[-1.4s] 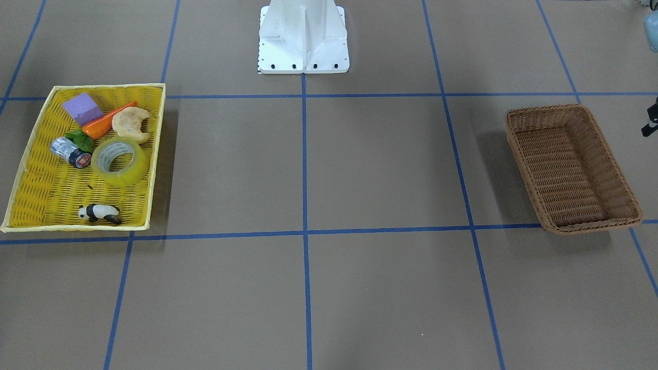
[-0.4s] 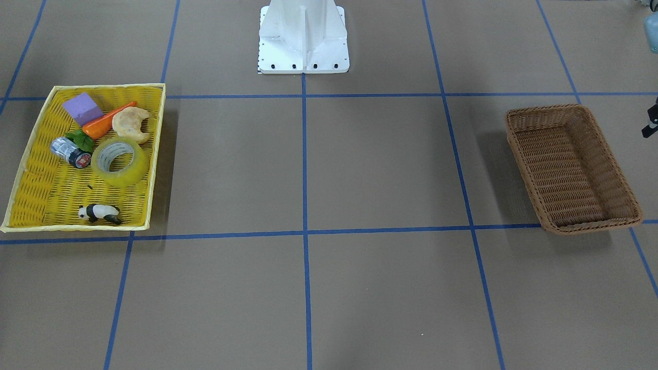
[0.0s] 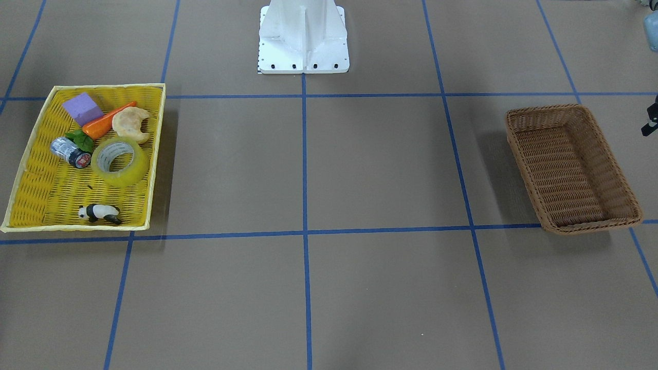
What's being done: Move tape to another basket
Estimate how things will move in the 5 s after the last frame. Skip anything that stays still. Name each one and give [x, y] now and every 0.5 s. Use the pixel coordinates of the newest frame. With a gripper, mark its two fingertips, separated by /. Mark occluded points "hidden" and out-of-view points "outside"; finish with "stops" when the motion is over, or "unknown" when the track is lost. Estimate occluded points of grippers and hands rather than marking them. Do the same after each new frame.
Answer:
yellow tape roll: [119, 161] [119, 161] [119, 161] [119, 161] [119, 161] [119, 161] [119, 161] [122, 160] [132, 155] [155, 142] [179, 129]
robot's right gripper: outside outside [7, 161]/outside [72, 158]/[36, 183] [104, 156]/[72, 179] [108, 162]/[76, 184] [114, 165]/[83, 186] [119, 170]/[102, 181] [117, 171]/[109, 176] [111, 164]/[104, 169] [145, 144]/[138, 149]

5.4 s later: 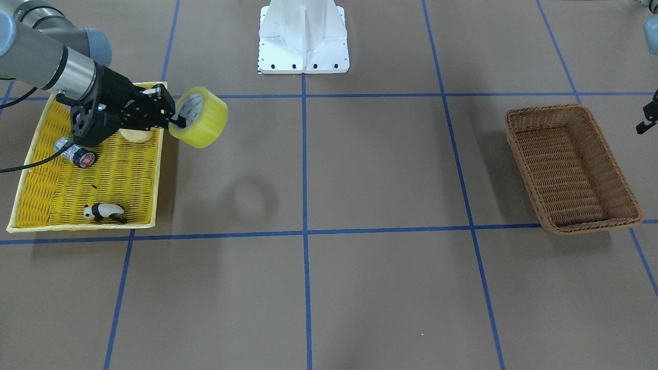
yellow tape roll: [198, 117] [243, 101] [287, 86] [305, 76] [314, 67] [316, 64] [317, 62] [316, 61] [316, 59] [320, 54] [326, 46]
robot's left gripper: outside/[640, 131] outside/[632, 129] [619, 137]/[594, 119] [583, 125]/[567, 101] [548, 125]/[529, 96] [523, 150]/[496, 123] [473, 141]/[450, 120] [420, 118]/[401, 98] [370, 81]/[364, 57] [346, 60]/[347, 33] [342, 53]/[344, 24]
robot's right gripper: [190, 129]/[184, 133] [250, 115]/[244, 119] [286, 95]/[281, 99] [302, 84]/[297, 88] [306, 79]/[302, 83] [308, 76]/[303, 81] [308, 76]/[304, 81] [309, 75]/[305, 80] [309, 74]/[306, 79] [317, 70]/[315, 76] [323, 61]/[322, 67]

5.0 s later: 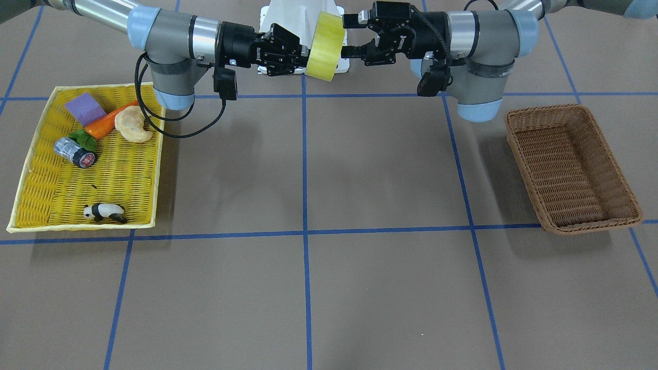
yellow tape roll: [326, 46] [327, 41] [327, 36] [328, 30] [326, 32] [325, 33] [335, 38] [384, 76] [463, 121] [545, 165] [590, 180]
robot's left gripper: [341, 53]/[344, 24] [335, 41]/[337, 12] [330, 37]/[332, 9] [329, 33]/[331, 15] [328, 29]/[329, 19] [328, 27]/[329, 19] [334, 26]/[335, 19] [379, 60]/[381, 53] [452, 115]/[453, 109] [545, 159]/[543, 154] [603, 183]/[598, 181]
robot's right gripper: [323, 61]/[322, 67] [323, 56]/[322, 62] [326, 50]/[325, 55] [325, 45]/[324, 51] [326, 43]/[325, 49] [323, 37]/[321, 57] [312, 39]/[310, 65] [293, 70]/[288, 102] [267, 116]/[249, 145] [197, 147]/[171, 169] [112, 172]/[75, 191]

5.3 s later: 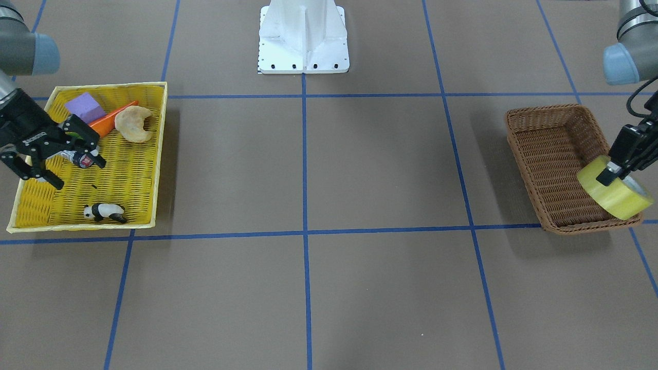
yellow tape roll: [615, 188] [606, 180] [598, 172] [589, 167] [582, 167] [575, 170] [569, 173] stops
robot's left gripper: [619, 190]/[612, 189] [614, 183]/[606, 184] [585, 172]/[577, 173] [577, 170]/[569, 171] [568, 171]/[560, 172] [564, 175]/[556, 176] [560, 175]/[553, 176] [565, 173]/[547, 176] [574, 169]/[550, 169] [624, 166]/[596, 165] outside/[638, 153]
robot's right gripper: [72, 176]/[30, 197] [33, 174]/outside [10, 171]/outside [2, 169]/outside [1, 169]/outside [1, 169]/outside [2, 168]/outside [4, 163]/outside outside outside outside

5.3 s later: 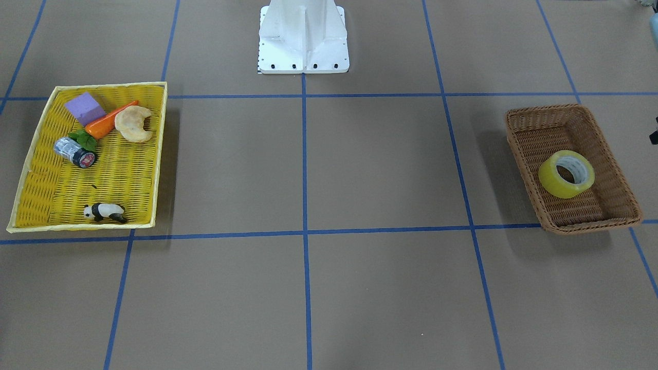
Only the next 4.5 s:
robot's left gripper: outside/[654, 140] outside/[657, 123] outside/[657, 111] outside/[657, 108] outside/[655, 104] stops

